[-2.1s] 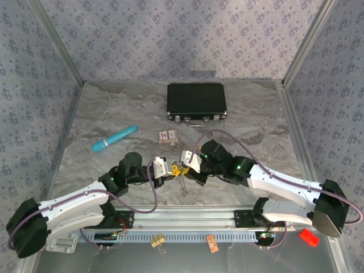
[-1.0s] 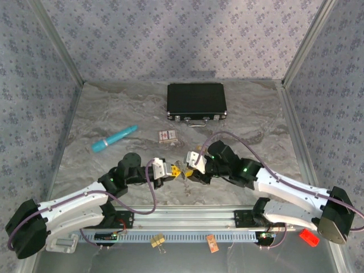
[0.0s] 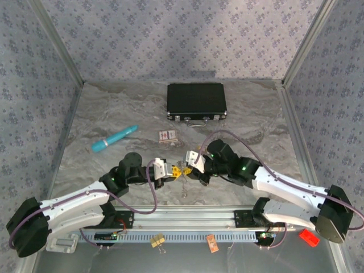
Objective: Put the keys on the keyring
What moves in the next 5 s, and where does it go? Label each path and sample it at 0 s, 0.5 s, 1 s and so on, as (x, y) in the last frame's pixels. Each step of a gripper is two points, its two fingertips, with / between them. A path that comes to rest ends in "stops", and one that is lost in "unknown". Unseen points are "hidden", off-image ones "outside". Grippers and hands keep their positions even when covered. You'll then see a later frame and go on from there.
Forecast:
metal ring plate with keyrings: (183, 179) (179, 181) (180, 179) (183, 179) (184, 180) (183, 178) (183, 178) (185, 180) (179, 181) (167, 181) (164, 182)
key with black tag: (184, 176) (184, 179) (183, 178) (184, 176) (184, 175) (185, 174) (184, 173) (184, 173) (181, 172) (175, 171) (172, 171)
robot's left gripper: (181, 173)/(181, 173) (181, 173)/(181, 173) (181, 173)/(181, 173) (181, 173)/(181, 173) (181, 172)/(181, 172) (180, 171)/(180, 171) (180, 171)/(180, 171) (179, 168)/(180, 175) (148, 139)/(166, 154) (110, 135)/(130, 132) (116, 138)/(135, 135)
robot's right gripper: (184, 172)/(184, 172) (182, 175)/(183, 173) (187, 175)/(190, 165) (185, 181)/(187, 172) (183, 178)/(184, 173) (185, 173)/(186, 172) (184, 170)/(184, 170) (185, 169)/(186, 169) (178, 167)/(178, 166) (160, 169)/(160, 168) (185, 174)/(186, 173)

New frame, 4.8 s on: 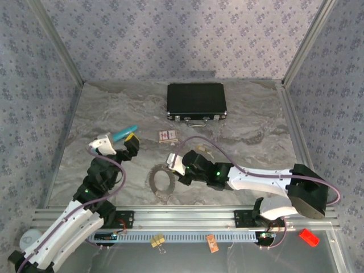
metal ring plate with keyrings: (162, 181) (166, 183) (171, 185) (174, 187) (174, 187) (175, 186) (178, 182) (182, 178) (186, 172) (183, 176) (179, 172)
key with black tag: (172, 171) hidden hidden hidden hidden (201, 187) hidden hidden hidden (187, 164) (184, 167)
robot's left gripper: (113, 138)/(133, 134) (118, 139)/(138, 136) (120, 139)/(139, 136) (123, 139)/(143, 137) (128, 139)/(148, 138) (128, 139)/(148, 138) (128, 139)/(147, 138) (128, 139)/(147, 138) (132, 136)/(149, 139) (161, 148)/(168, 156) (175, 164)/(176, 170)
robot's right gripper: (174, 169)/(174, 168) (194, 182)/(194, 181) (205, 190)/(203, 184) (192, 172)/(196, 166) (196, 173)/(203, 172) (191, 178)/(197, 178) (191, 181)/(193, 181) (191, 180)/(191, 180) (190, 158)/(190, 158) (186, 160)/(186, 160) (183, 164)/(183, 163)

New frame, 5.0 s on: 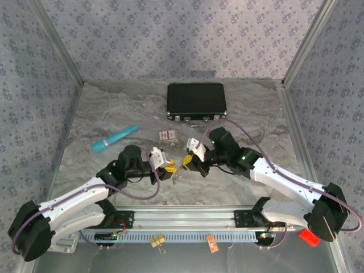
metal ring plate with keyrings: (179, 172) (179, 173) (181, 178) (178, 178) (175, 172) (174, 161) (168, 169) (167, 173) (165, 173) (166, 172) (169, 172)
key with black tag: (184, 167) (182, 170) (181, 172) (178, 172) (174, 171) (173, 164) (166, 168) (166, 174) (167, 175) (169, 175) (172, 174)
robot's left gripper: (175, 164)/(176, 170) (177, 166)/(178, 171) (178, 170)/(179, 171) (175, 168)/(175, 168) (172, 166)/(172, 166) (170, 156)/(170, 156) (167, 161)/(167, 161) (167, 168)/(167, 168) (168, 169)/(168, 169) (167, 170)/(167, 170) (147, 148)/(157, 141)
robot's right gripper: (183, 164)/(183, 164) (180, 167)/(180, 167) (178, 169)/(178, 168) (185, 167)/(187, 159) (184, 172)/(185, 165) (171, 188)/(172, 184) (172, 175)/(175, 170) (171, 172)/(174, 166) (169, 173)/(171, 167) (167, 169)/(167, 168) (171, 166)/(171, 166)

